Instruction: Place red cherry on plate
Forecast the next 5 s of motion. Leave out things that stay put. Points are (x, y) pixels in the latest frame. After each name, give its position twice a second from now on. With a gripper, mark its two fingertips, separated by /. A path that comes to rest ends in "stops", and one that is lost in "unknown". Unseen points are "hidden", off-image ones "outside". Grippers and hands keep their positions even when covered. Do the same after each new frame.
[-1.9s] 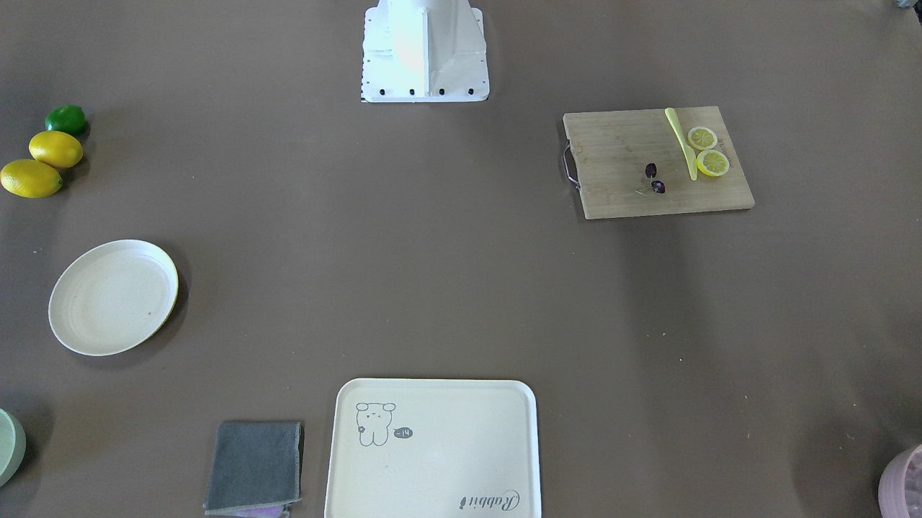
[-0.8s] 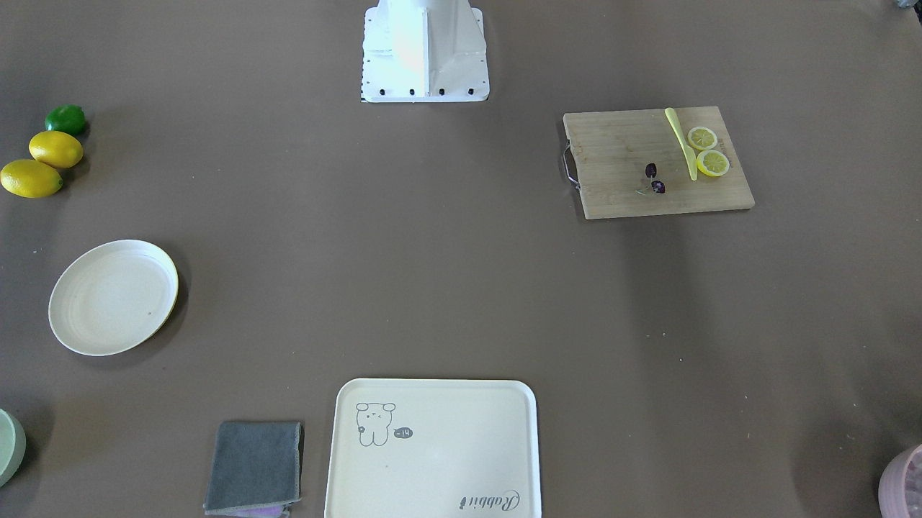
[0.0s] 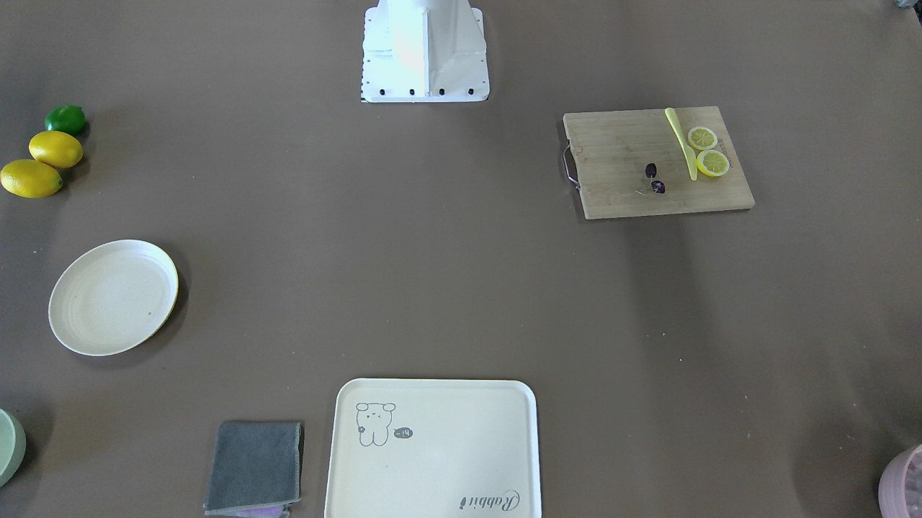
robot's right gripper: outside outside outside outside outside outside outside (42, 305)/outside (66, 306)/(14, 311) (76, 309)/(48, 312) (86, 316)/(77, 318)

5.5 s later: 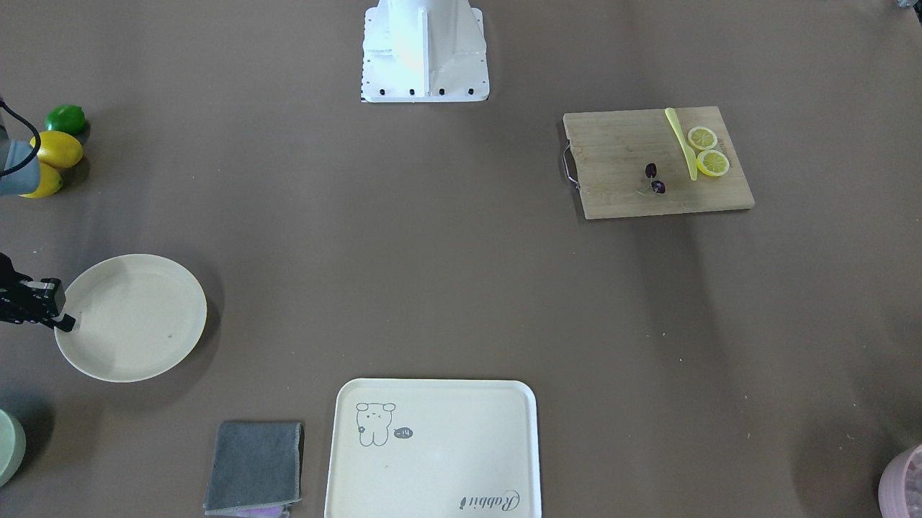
white round plate: (131, 318) (234, 314) (333, 308) (382, 288) (431, 267) (451, 259) stops
robot's left gripper: outside outside outside outside outside outside outside/(921, 259) (809, 230)/(766, 232) (710, 185)/(667, 193) (680, 179)/(639, 189) (669, 187)/(640, 195)
robot's right gripper: (72, 328)/(69, 328) (105, 335)/(102, 336) (284, 316)/(281, 317) (388, 283)/(385, 283) (403, 265)/(401, 265) (399, 265)/(385, 267) (391, 272)/(346, 279) (347, 295)/(300, 302) (315, 311)/(266, 318) stops

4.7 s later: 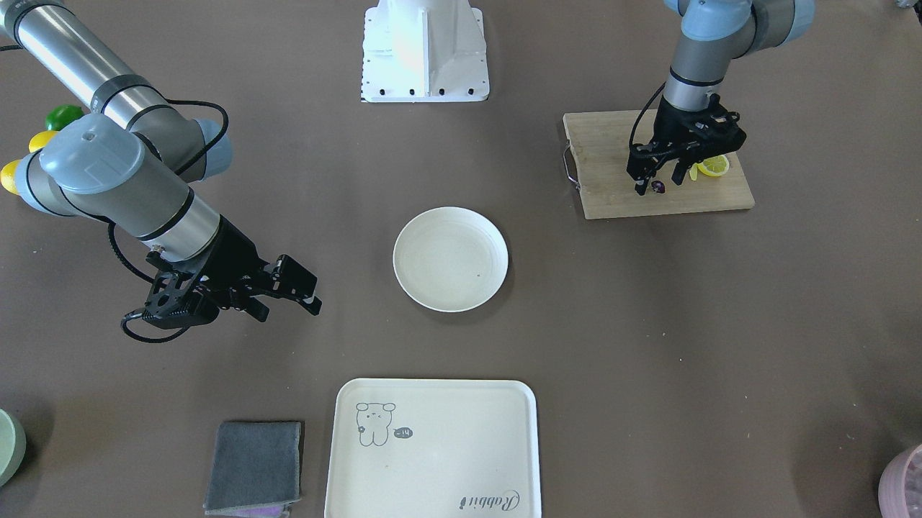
pair of dark red cherries: (654, 180) (654, 180) (655, 180) (661, 184) (668, 189) (654, 198) (593, 216) (527, 224) (460, 231) (443, 241) (445, 251)
robot's left gripper: (677, 183)/(639, 193) (669, 185)/(640, 193) (673, 182)/(644, 190) (661, 184)/(647, 188) (660, 186)/(658, 187) (663, 198)/(660, 199) (565, 220)/(562, 220) (468, 223)/(466, 224) (442, 233)/(439, 233) (464, 246)/(438, 250) (546, 262)/(491, 267)
robot's right gripper: (317, 310)/(268, 317) (318, 310)/(269, 317) (318, 310)/(270, 317) (315, 310)/(266, 317) (314, 310)/(266, 317) (311, 305)/(263, 313) (310, 303)/(262, 311) (310, 303)/(262, 311) (310, 303)/(262, 310) (311, 302)/(263, 310) (285, 304)/(236, 309)

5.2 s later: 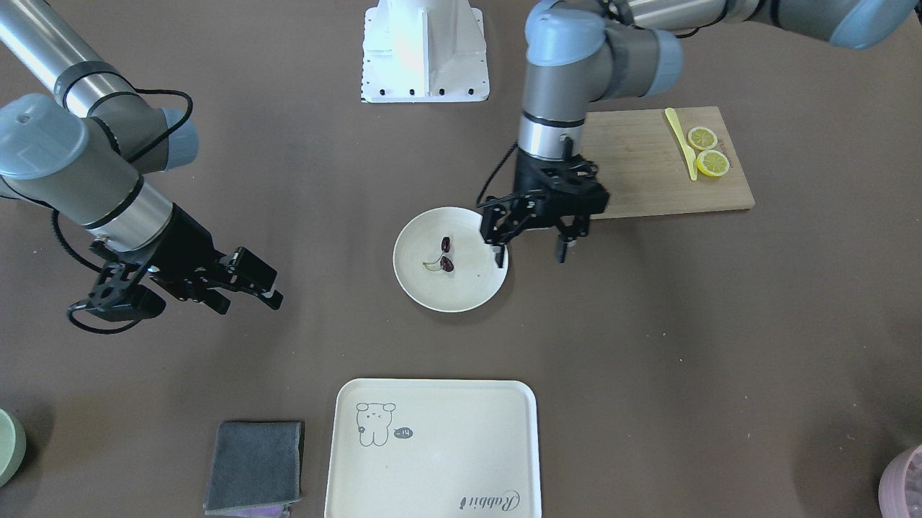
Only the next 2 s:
robot's left gripper: (628, 267)/(570, 271) (763, 276)/(708, 287) outside/(889, 258) outside outside
robot's right gripper: (245, 308)/(194, 313) (125, 320)/(69, 326) (5, 315)/outside outside outside

